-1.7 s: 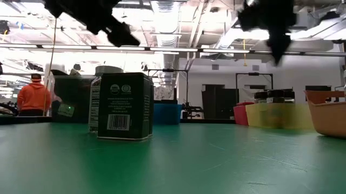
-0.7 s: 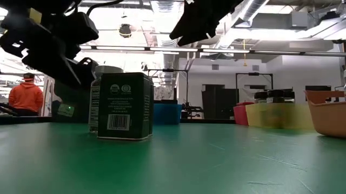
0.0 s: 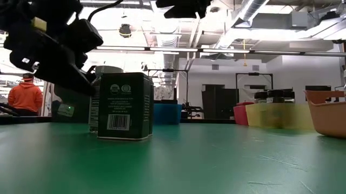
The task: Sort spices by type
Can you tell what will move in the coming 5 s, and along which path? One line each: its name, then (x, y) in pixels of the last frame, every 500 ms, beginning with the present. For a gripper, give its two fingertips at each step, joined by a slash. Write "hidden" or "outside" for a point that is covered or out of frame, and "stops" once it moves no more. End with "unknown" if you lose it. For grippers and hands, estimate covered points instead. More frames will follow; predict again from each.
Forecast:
clear spice jar with white cap: (106, 100) (111, 96) (118, 86) (133, 57) (140, 48) (142, 46) (146, 45) (232, 21) (314, 6) (340, 23) (342, 41)
robot's left gripper: (114, 99)/(95, 94) (114, 104)/(101, 102) (122, 88)/(114, 89) (134, 63)/(132, 61) (141, 48)/(139, 45) (143, 46)/(140, 42) (141, 49)/(139, 46) (131, 45)/(126, 38) (126, 47)/(122, 40) stops
robot's right gripper: (157, 5)/(166, 17) (158, 8)/(166, 21) (155, 9)/(161, 23) (130, 26)/(141, 33) (129, 25)/(140, 34) (129, 20)/(137, 28) (131, 22)/(139, 29) (175, 3)/(177, 16) outside outside/(332, 24) outside/(333, 47)

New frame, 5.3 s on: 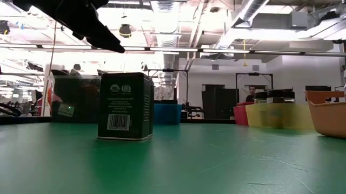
clear spice jar with white cap: hidden hidden hidden hidden hidden hidden hidden (331, 29) (299, 12) (292, 7) (279, 31)
orange plastic basket: (332, 114) (332, 114) (338, 112) (343, 107) stops
robot's left gripper: (124, 50)/(119, 43) (127, 45)/(122, 37) (128, 43)/(123, 35) (132, 40)/(126, 30) (173, 39)/(166, 23) (241, 36)/(242, 14) (292, 35)/(306, 9) (293, 22)/outside (293, 20)/outside (295, 18)/(304, 5) (280, 62)/(286, 55)
robot's right gripper: outside outside outside outside outside outside outside outside/(312, 7) outside outside outside/(263, 6)

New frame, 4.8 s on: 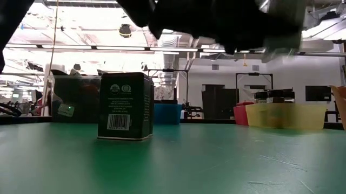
clear spice jar with white cap: (285, 23) (271, 43) (252, 59) (244, 62) (242, 61) (248, 53) (252, 48) (264, 41) (279, 34) (292, 31) (255, 34)
robot's left gripper: (287, 42)/(295, 33) (273, 69)/(278, 64) (251, 74)/(254, 71) (238, 83)/(240, 82) (239, 77)/(240, 76) (245, 69)/(248, 67) (250, 63)/(253, 60) (250, 59)/(254, 55) (233, 48)/(233, 40) (211, 50)/(207, 47) (220, 35)/(221, 28)
robot's right gripper: outside (276, 3)/(267, 24) (273, 7)/(265, 24) (277, 41)/(267, 43) (269, 30)/(263, 37) (248, 27)/(247, 37) (248, 33)/(247, 40) (260, 38)/(256, 43) (289, 7)/(279, 24) outside/(307, 19) (258, 11)/(258, 28)

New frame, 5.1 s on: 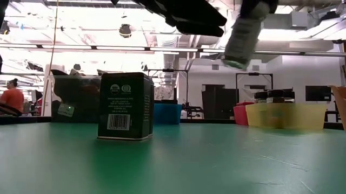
clear spice jar with white cap: (245, 35) (267, 30) hidden hidden hidden hidden hidden hidden hidden hidden hidden
robot's left gripper: (222, 32)/(223, 23) (216, 43)/(214, 35) (215, 44)/(205, 37) (214, 41)/(201, 46) (222, 20)/(214, 15) (216, 36)/(207, 33) (204, 21)/(192, 13) (188, 5)/outside (189, 18)/(180, 18) (182, 1)/outside (153, 9)/outside
robot's right gripper: (244, 15)/(247, 30) (264, 11)/(263, 25) outside outside outside outside outside outside outside outside (335, 6)/(338, 44)

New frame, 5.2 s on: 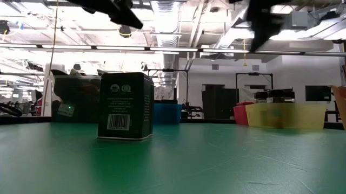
dark green spice tin: (135, 108) (135, 108) (135, 108) (135, 108) (135, 108) (135, 108) (135, 108) (136, 108) (140, 108) stops
robot's left gripper: (141, 24)/(120, 13) (127, 58)/(110, 49) (119, 72)/(108, 65) (114, 72)/(104, 66) (110, 81)/(100, 77) (111, 80)/(101, 77) (120, 84)/(109, 80) (125, 93)/(113, 95) (132, 92)/(126, 94) (133, 94)/(125, 95) (136, 91)/(129, 91)
robot's right gripper: (251, 20)/(256, 53) (182, 58)/(184, 71) (183, 98)/(187, 101) (184, 109)/(186, 105) (173, 77)/(178, 82) (159, 53)/(164, 63) (157, 40)/(161, 56) (153, 75)/(160, 85) (153, 76)/(162, 86) (157, 81)/(166, 89) (161, 93)/(172, 95)

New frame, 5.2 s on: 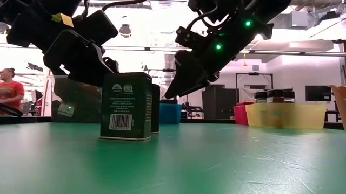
dark green spice tin: (142, 108) (142, 108) (142, 108) (142, 108) (142, 108) (143, 109) (148, 108) (152, 98) (156, 71) (158, 69) (154, 68)
robot's left gripper: (136, 91)/(128, 90) (144, 94)/(131, 93) (152, 89)/(134, 83) (152, 81)/(132, 75) (156, 91)/(134, 86) (158, 96)/(137, 95) (157, 104)/(147, 106) (157, 96)/(150, 97) (156, 68)/(151, 67) (160, 70)/(160, 71) (150, 71)/(151, 70)
robot's right gripper: (166, 96)/(179, 95) (170, 101)/(178, 100) (176, 107)/(184, 105) (196, 112)/(202, 109) (207, 114)/(213, 109) (206, 110)/(211, 105) (214, 115)/(217, 109) (218, 116)/(219, 109) (207, 104)/(211, 102) (203, 101)/(208, 99) (201, 101)/(206, 99)

